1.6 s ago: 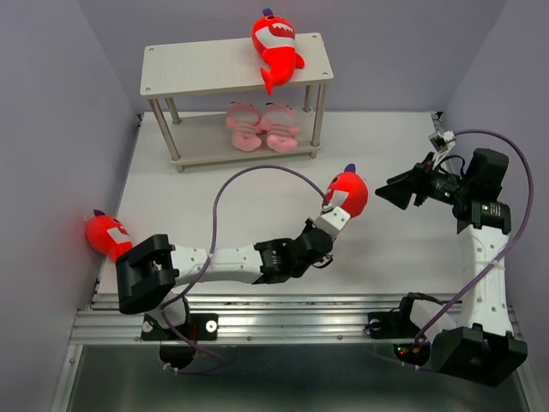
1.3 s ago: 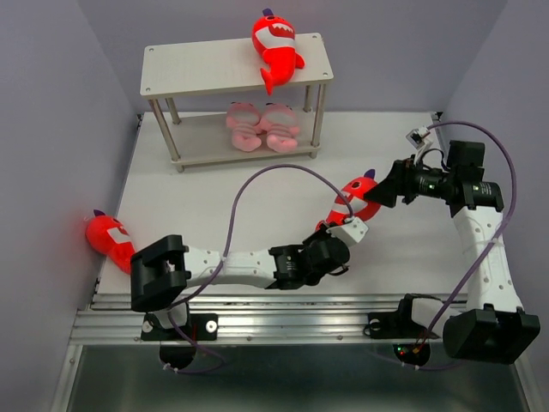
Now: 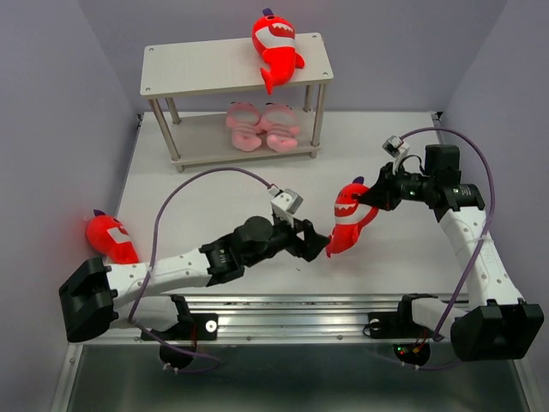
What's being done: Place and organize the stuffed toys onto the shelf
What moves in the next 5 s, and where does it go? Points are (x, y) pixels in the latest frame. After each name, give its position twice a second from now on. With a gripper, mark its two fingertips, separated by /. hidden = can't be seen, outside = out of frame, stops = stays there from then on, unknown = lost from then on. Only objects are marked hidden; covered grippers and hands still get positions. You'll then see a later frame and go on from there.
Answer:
red shark plush: (352, 215) (348, 218) (344, 220) (341, 220) (339, 220) (336, 220) (304, 182) (257, 123) (245, 91) (234, 58) (232, 44)
robot's left gripper: (310, 226)/(330, 240) (317, 247)/(326, 261) (322, 249)/(329, 264) (327, 245)/(331, 258) (329, 248)/(331, 254) (326, 251)/(326, 251) (293, 225)/(294, 225) (254, 161)/(255, 161) (223, 77)/(224, 77) (228, 69)/(230, 68) (236, 74)/(237, 74)
robot's right gripper: (358, 198)/(359, 198) (350, 207)/(350, 206) (349, 205)/(349, 204) (352, 195)/(351, 194) (351, 198)/(350, 197) (349, 203)/(349, 198) (351, 202)/(364, 183) (348, 230)/(362, 216) (349, 229)/(363, 213) stops

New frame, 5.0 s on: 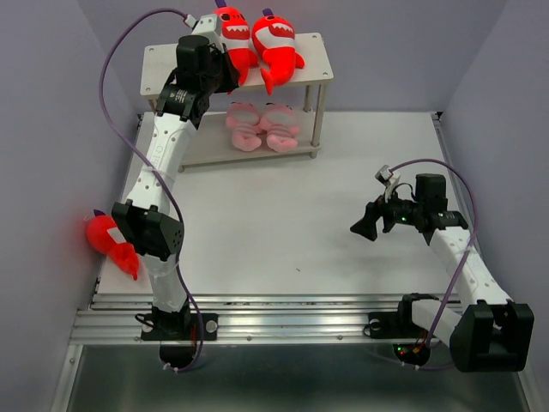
robot's left gripper: (236, 74)/(237, 74) (237, 74)/(238, 74) (236, 77)/(238, 77) (232, 75)/(243, 73) (225, 74)/(251, 68) (197, 60)/(229, 53) (151, 185)/(178, 166) (134, 243)/(150, 218) (107, 248)/(118, 222) (106, 245)/(119, 223) (113, 231)/(113, 231)

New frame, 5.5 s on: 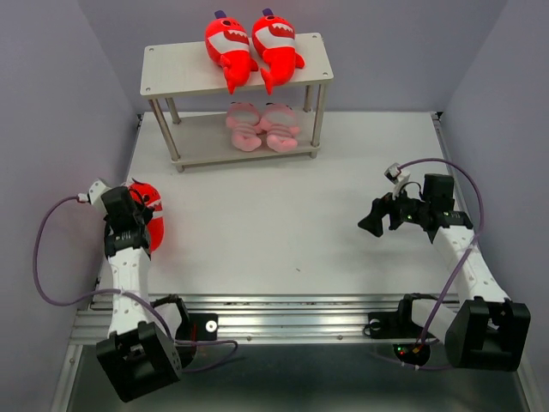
red shark plush: (144, 216) (241, 220) (312, 251) (325, 245) (331, 240) (332, 228) (332, 218) (332, 217) (331, 216) (285, 158) (233, 92)
robot's left gripper: (141, 209)/(141, 209) (232, 216)/(232, 216) (306, 244)/(306, 244) (328, 236)/(328, 236) (328, 232)/(331, 233) (300, 211)/(317, 223) (292, 231)/(309, 247) (298, 234)/(308, 242) (304, 238)/(304, 238) (285, 229)/(285, 229) (256, 175)/(256, 175)
robot's right gripper: (358, 223)/(376, 209) (355, 234)/(366, 215) (352, 234)/(354, 214) (345, 242)/(349, 221) (343, 230)/(344, 230) (345, 221)/(345, 220) (345, 203)/(345, 202) (345, 202)/(345, 202) (345, 208)/(345, 207) (351, 214)/(363, 197) (355, 229)/(371, 218)

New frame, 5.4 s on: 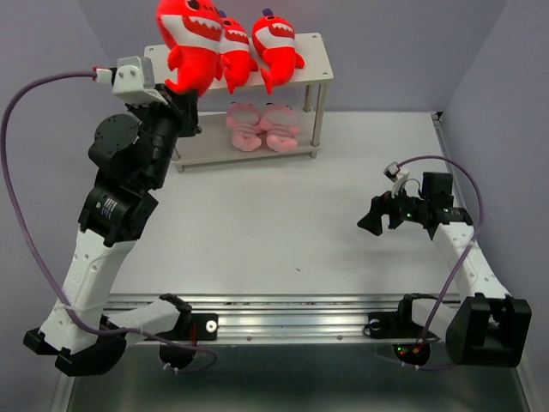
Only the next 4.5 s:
red shark plush: (191, 39) (171, 38) (173, 47) (179, 53) (181, 53) (180, 53) (179, 54) stops
robot's left gripper: (193, 88)/(193, 88) (156, 63)/(157, 63) (178, 76)/(178, 76) (185, 79)/(185, 79) (184, 88)/(192, 83) (175, 88)/(197, 76) (156, 90)/(185, 77) (132, 132)/(167, 126) (181, 204)/(206, 201) (180, 206)/(205, 203)
robot's right gripper: (358, 223)/(375, 210) (358, 222)/(376, 209) (358, 222)/(376, 209) (358, 222)/(376, 209) (358, 222)/(376, 209) (359, 223)/(377, 210) (363, 221)/(382, 210) (378, 207)/(403, 200) (398, 187)/(428, 191) (409, 184)/(441, 192)

